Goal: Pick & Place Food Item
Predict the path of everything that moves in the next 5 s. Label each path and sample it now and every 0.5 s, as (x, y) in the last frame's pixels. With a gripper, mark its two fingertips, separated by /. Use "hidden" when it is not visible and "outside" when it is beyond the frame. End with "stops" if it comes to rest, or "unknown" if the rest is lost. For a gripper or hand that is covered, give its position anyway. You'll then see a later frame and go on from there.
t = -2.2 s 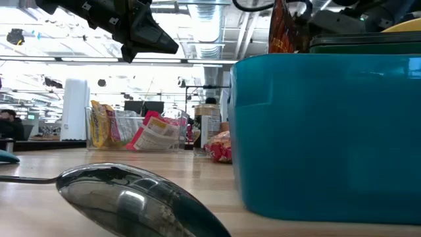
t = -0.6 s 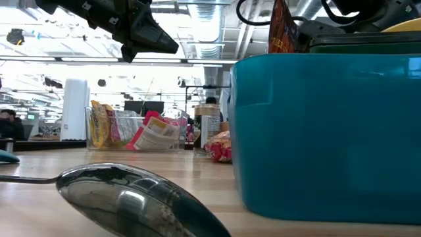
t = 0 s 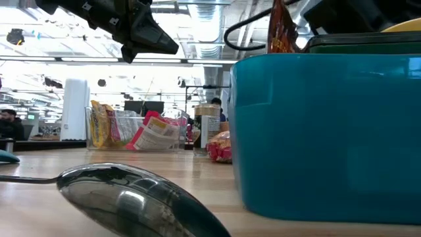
red and white snack packet: (232, 147) (232, 147) (232, 147) (232, 146) (232, 146) (234, 134) (238, 101) (234, 80) (233, 76) (232, 75) (229, 70)
robot's left gripper: (177, 50)/(177, 48) (178, 49)/(178, 47) (178, 49)/(178, 47) (178, 48)/(179, 47) (178, 48)/(179, 47) (178, 49)/(178, 47) (179, 46)/(179, 44) (189, 47)/(189, 46) (197, 57)/(197, 56) stops
robot's right gripper: (275, 153)/(284, 158) (268, 141)/(276, 147) (268, 141)/(274, 145) (268, 142)/(270, 144) (268, 143)/(269, 143) (258, 116)/(258, 116) (255, 73)/(255, 73) (244, 51)/(244, 51) (242, 50)/(242, 50) (242, 49)/(242, 49) (237, 38)/(237, 38)

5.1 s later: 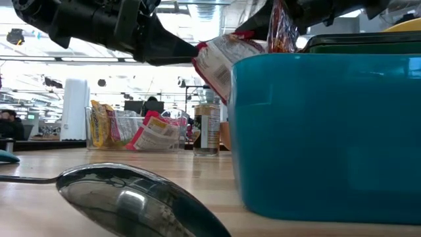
red and white snack packet: (228, 68) (224, 68) (226, 64) (226, 64) (225, 67) (223, 71) (221, 73) (218, 74) (210, 75) (201, 75) (192, 76)
robot's left gripper: (197, 58)/(197, 53) (198, 55)/(197, 49) (198, 55)/(197, 50) (198, 53)/(197, 51) (197, 53)/(197, 52) (197, 53)/(197, 52) (197, 53)/(197, 53) (197, 56)/(197, 56) (199, 42)/(199, 42) (200, 40)/(200, 40) (179, 59)/(179, 59)
robot's right gripper: (235, 38)/(235, 38) (228, 38)/(228, 38) (227, 34)/(227, 34) (227, 34)/(227, 34) (228, 37)/(228, 37) (228, 34)/(229, 42) (229, 37)/(231, 45) (247, 33)/(247, 41) (255, 24)/(255, 32) stops

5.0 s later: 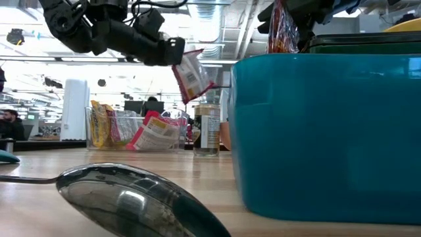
red and white snack packet: (192, 76) (173, 86) (166, 103) (160, 116) (160, 121) stops
robot's left gripper: (179, 59)/(179, 59) (164, 65)/(164, 65) (156, 84)/(156, 85) (151, 95)/(152, 95) (151, 105)/(152, 105) (151, 107)/(156, 109) (152, 95)/(162, 96) (157, 79)/(166, 76) (172, 57)/(174, 46) (167, 31)/(162, 13) (167, 29)/(162, 11)
robot's right gripper: (257, 24)/(257, 33) (258, 25)/(258, 34) (259, 28)/(259, 37) (259, 28)/(259, 37) (259, 28)/(259, 37) (259, 28)/(259, 37) (259, 28)/(259, 37) (260, 30)/(259, 38) (265, 40)/(265, 48) (289, 71)/(290, 79) (361, 116)/(365, 121)

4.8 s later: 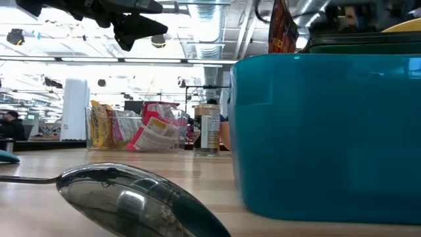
robot's right gripper: (325, 98)/(328, 105) (410, 130)/(416, 131) outside outside outside outside outside outside outside (400, 106)/(401, 106) (356, 61)/(357, 61)

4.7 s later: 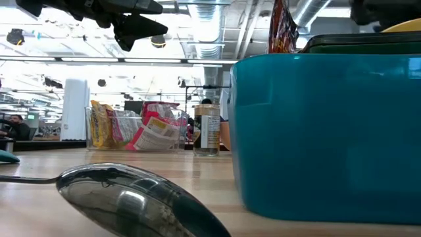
robot's left gripper: (167, 29)/(162, 11) (167, 29)/(162, 12) (168, 27)/(163, 9) (168, 27)/(163, 9) (168, 27)/(163, 10) (168, 28)/(163, 10) (168, 28)/(163, 10) (168, 28)/(163, 10) (168, 28)/(163, 10) (168, 28)/(163, 10) (161, 15)/outside
robot's right gripper: (379, 87)/(379, 87) (349, 52)/(350, 52) (342, 60)/(343, 61) (317, 84)/(318, 84) (310, 112)/(311, 112) (309, 130)/(310, 130) (306, 135)/(307, 136) (303, 134)/(306, 135) (302, 134)/(307, 135) (298, 117)/(303, 120) (297, 89)/(300, 91)

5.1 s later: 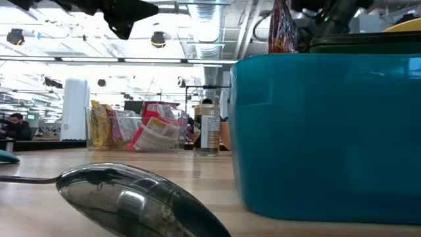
robot's left gripper: (158, 10)/outside outside outside outside outside (126, 6)/outside (107, 92)/(48, 82) (93, 138)/(32, 140) (93, 143)/(31, 146) (105, 189)/(46, 205) (96, 192)/(49, 204)
robot's right gripper: (297, 84)/(300, 86) (287, 58)/(290, 61) (291, 30)/(293, 34) (294, 23)/(296, 27) stops

